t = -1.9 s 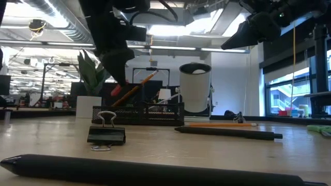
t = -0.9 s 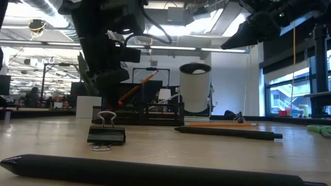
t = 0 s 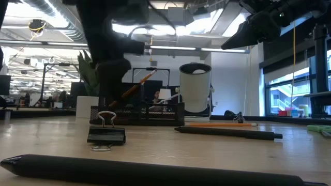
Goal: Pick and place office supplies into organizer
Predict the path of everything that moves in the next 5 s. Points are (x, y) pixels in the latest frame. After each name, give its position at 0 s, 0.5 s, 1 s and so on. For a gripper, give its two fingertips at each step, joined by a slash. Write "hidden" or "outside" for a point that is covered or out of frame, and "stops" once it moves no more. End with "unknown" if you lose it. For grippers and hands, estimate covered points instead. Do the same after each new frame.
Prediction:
black binder clip: (106, 134) (106, 134) (106, 134) (105, 134) (106, 133) (107, 132) (114, 107) (120, 72) (108, 79) (108, 97) (105, 104)
robot's left gripper: (116, 96)/(118, 100) (126, 73)/(118, 72) (139, 61)/(125, 66) (116, 121)/(100, 138) (110, 127)/(96, 142) (108, 129)/(103, 134) (123, 111)/(122, 111) (116, 54)/(116, 54) (110, 73)/(110, 73) (110, 96)/(110, 96) (106, 105)/(106, 105)

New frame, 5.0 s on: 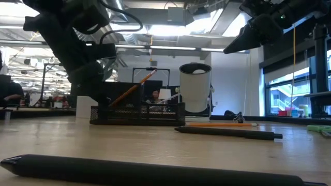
orange pencil: (220, 125) (220, 125) (220, 125) (220, 125) (220, 125) (220, 125) (220, 125) (222, 125) (232, 128) (210, 128) (195, 128)
robot's left gripper: (106, 105)/(106, 105) (118, 93)/(118, 94) (121, 77)/(120, 75) (122, 76)/(121, 74) (122, 75)/(121, 74) (125, 76)/(125, 75) (125, 76)/(125, 75) (130, 72)/(129, 71) (131, 72)/(131, 70) (153, 102)/(155, 103) (148, 127)/(148, 128)
robot's right gripper: (224, 49)/(223, 49) (224, 49)/(223, 49) (242, 69)/(241, 70) (250, 96)/(248, 95) (242, 96)/(238, 96) (239, 115)/(236, 114) (236, 126)/(233, 125) (240, 130)/(239, 130) (255, 135)/(254, 134) (232, 134)/(232, 134) (216, 134)/(216, 134)

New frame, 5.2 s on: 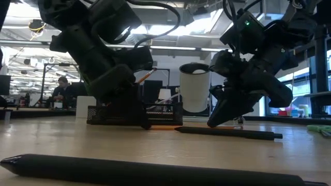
orange pencil: (194, 128) (195, 127) (196, 125) (197, 125) (197, 125) (197, 124) (197, 124) (197, 124) (197, 124) (193, 117) (177, 86)
robot's left gripper: (146, 129)/(147, 130) (143, 141)/(143, 141) (141, 142)/(142, 143) (142, 142)/(142, 142) (142, 142)/(142, 142) (142, 142)/(142, 143) (142, 142)/(142, 143) (142, 142)/(142, 142) (143, 141)/(144, 141) (153, 95)/(153, 93) (116, 48)/(117, 46)
robot's right gripper: (215, 134)/(215, 134) (213, 128)/(211, 127) (215, 102)/(208, 102) (226, 94)/(220, 95) (237, 108)/(231, 109) (240, 109)/(234, 110) (236, 122)/(231, 122) (234, 122)/(231, 122) (234, 123)/(233, 123) (232, 121)/(231, 121) (215, 85)/(215, 85)

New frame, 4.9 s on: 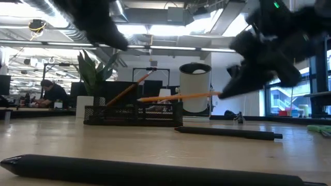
orange pencil: (182, 97) (160, 44) (143, 69) (129, 88) (126, 88) (128, 88) (129, 87) (129, 87) (129, 87) (129, 87) hidden
robot's left gripper: (127, 49)/(127, 46) (93, 60)/(94, 59) (82, 66)/(82, 64) (81, 67)/(81, 66) (80, 67)/(80, 66) (80, 67)/(80, 66) (80, 67)/(80, 66) (120, 49)/(118, 47) (153, 85)/(152, 86) (175, 116)/(174, 118) (182, 132)/(181, 135)
robot's right gripper: (219, 95)/(218, 95) (192, 35)/(191, 35) (167, 53)/(166, 52) (152, 69)/(151, 67) (152, 69)/(149, 66) (152, 62)/(147, 55) (184, 16)/(178, 19) (229, 42)/(223, 46) (244, 82)/(235, 84) (258, 90)/(249, 93) (257, 134)/(250, 132)

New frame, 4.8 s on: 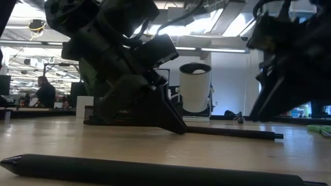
robot's left gripper: (183, 130)/(183, 133) (181, 130)/(180, 133) (184, 113)/(183, 115) (184, 113)/(183, 115) (178, 100)/(178, 102) (174, 77)/(172, 78) (186, 89)/(185, 89) (183, 123)/(183, 124) (184, 131)/(184, 132) (187, 129)/(186, 131) (190, 118)/(190, 117)
robot's right gripper: (259, 118)/(250, 117) (257, 146)/(252, 141) (267, 151)/(263, 148) (266, 150)/(263, 148) (267, 133)/(265, 131) (262, 129)/(261, 129) stops

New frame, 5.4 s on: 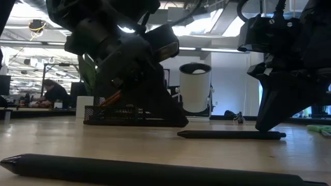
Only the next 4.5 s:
black pen: (232, 135) (232, 135) (233, 136) (233, 136) (232, 136) (232, 136) (224, 136) (214, 136) stops
robot's left gripper: (185, 125)/(185, 125) (184, 135)/(185, 136) (182, 139)/(182, 139) (187, 135)/(188, 135) (192, 128)/(194, 127) (195, 116)/(197, 113) (188, 123)/(191, 122) (191, 140)/(195, 141) (172, 154)/(173, 154) (171, 155)/(171, 156)
robot's right gripper: (261, 131)/(261, 131) (260, 131)/(260, 131) (258, 130)/(258, 130) (258, 130)/(257, 130) (257, 130)/(256, 129) (257, 130)/(256, 129) (255, 131)/(255, 130) (249, 145)/(249, 144) (251, 146)/(251, 146) (256, 123)/(253, 121)

